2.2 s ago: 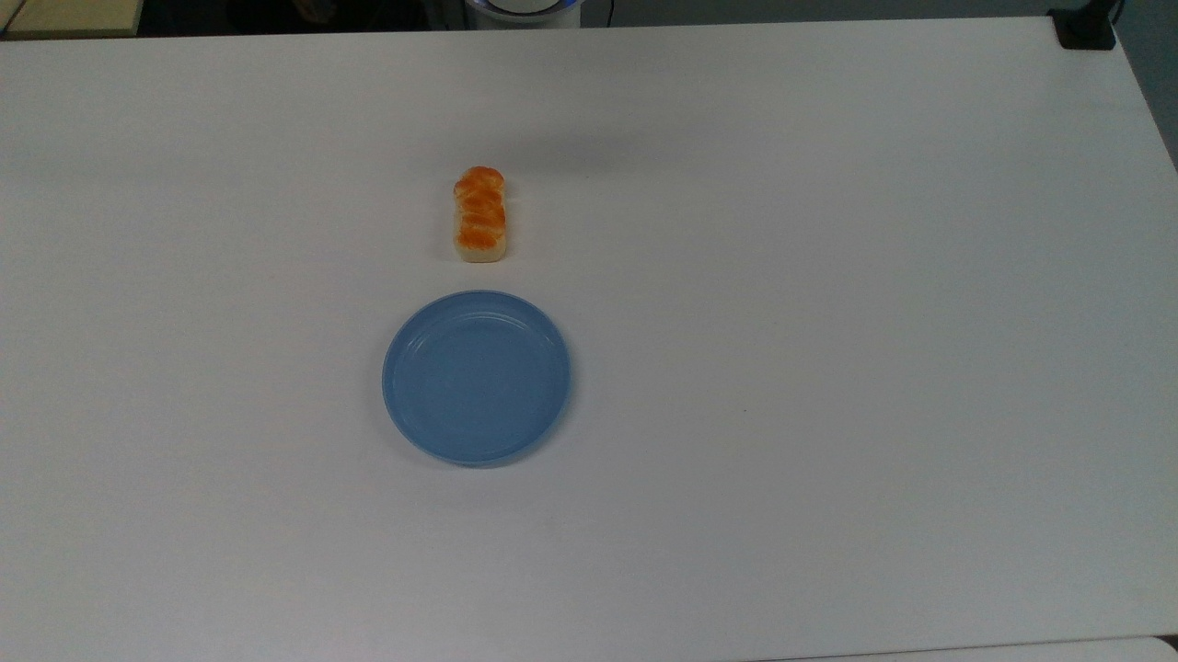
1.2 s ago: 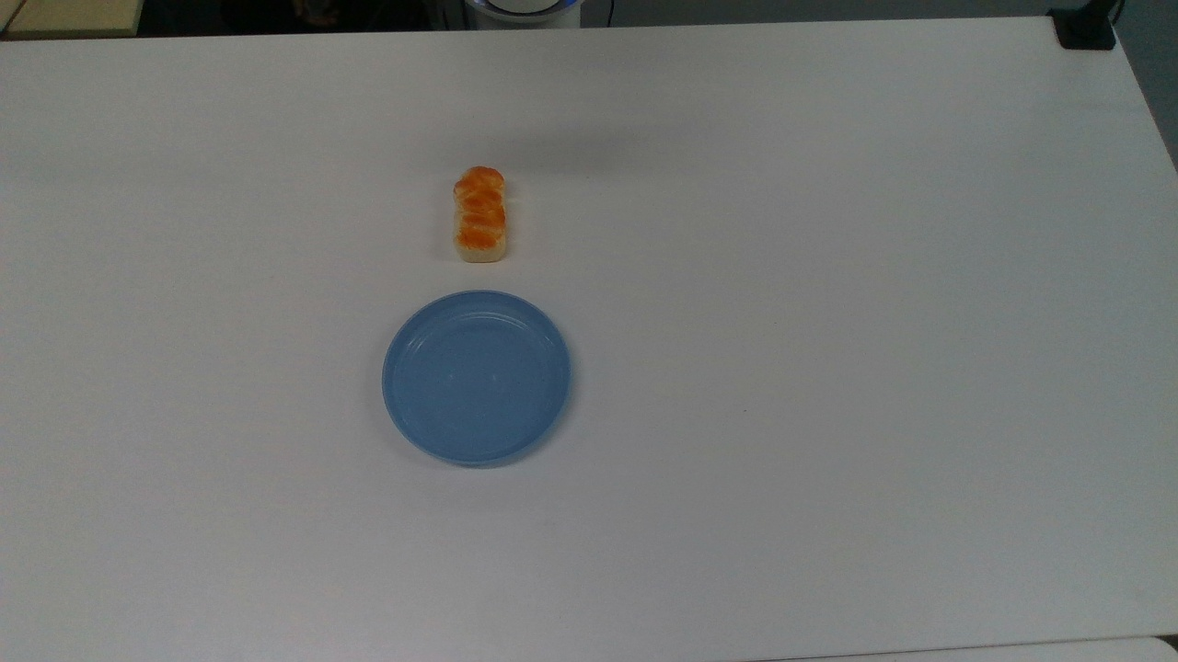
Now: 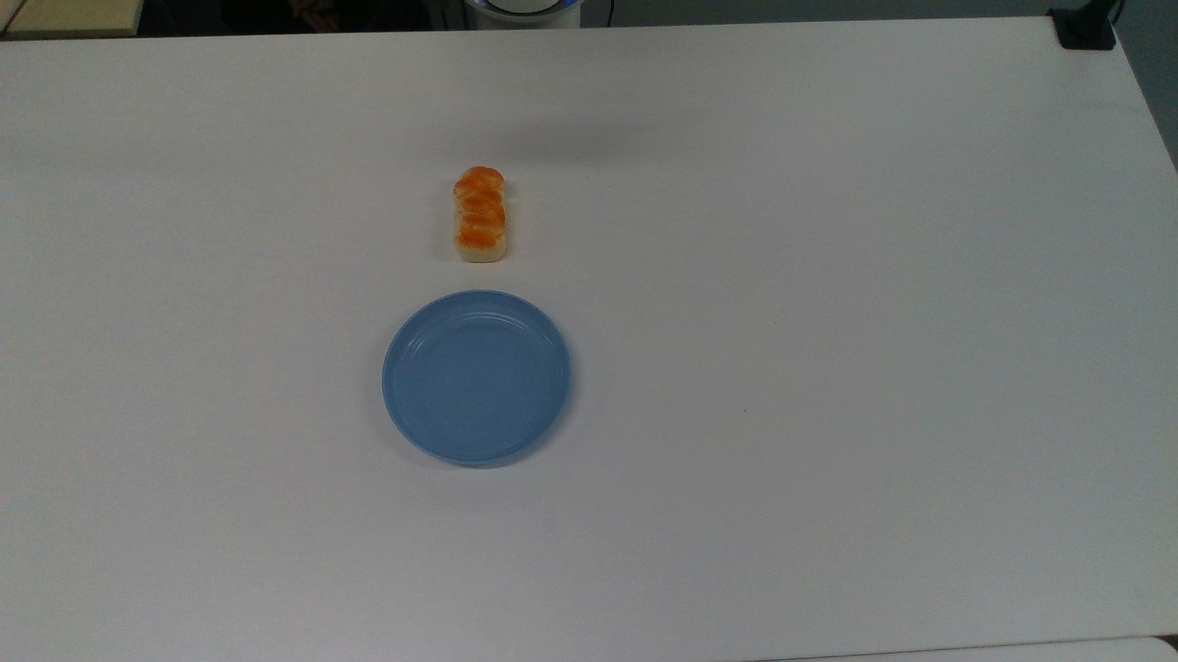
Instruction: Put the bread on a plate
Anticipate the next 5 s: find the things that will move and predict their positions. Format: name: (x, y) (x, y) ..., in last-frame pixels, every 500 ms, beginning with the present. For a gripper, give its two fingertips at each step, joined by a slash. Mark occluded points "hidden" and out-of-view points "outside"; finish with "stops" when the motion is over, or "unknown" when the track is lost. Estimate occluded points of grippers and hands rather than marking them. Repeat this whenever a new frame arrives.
golden bread roll: (480, 215) (480, 215) (480, 215) (480, 215) (480, 215) (482, 217) (483, 219) (480, 219) (482, 220) (482, 224) (469, 251)
gripper: outside/(439, 2) (349, 14)/(452, 9) (391, 81)/(483, 74) (427, 145)/(502, 138) (428, 192)/(498, 186) (429, 203)/(497, 197) (442, 208)/(512, 203) (449, 204)/(520, 199) (456, 218)/(523, 217) (477, 226)/(498, 226) (453, 237)/(476, 238)

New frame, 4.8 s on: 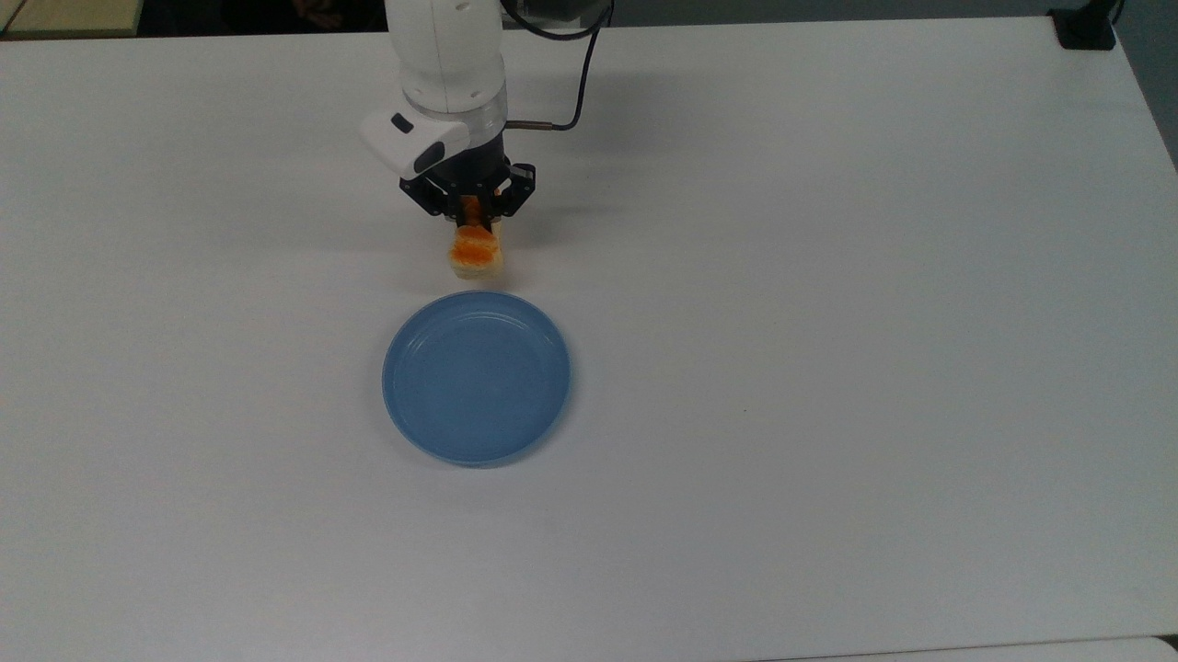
golden bread roll: (475, 228) (457, 302) (467, 358) (469, 371) stops
gripper: (465, 232)/(487, 232) (444, 295)/(467, 298) (456, 356)/(477, 360) (433, 347)/(498, 363) (410, 306)/(495, 327) (362, 51)/(465, 71) outside outside outside outside outside

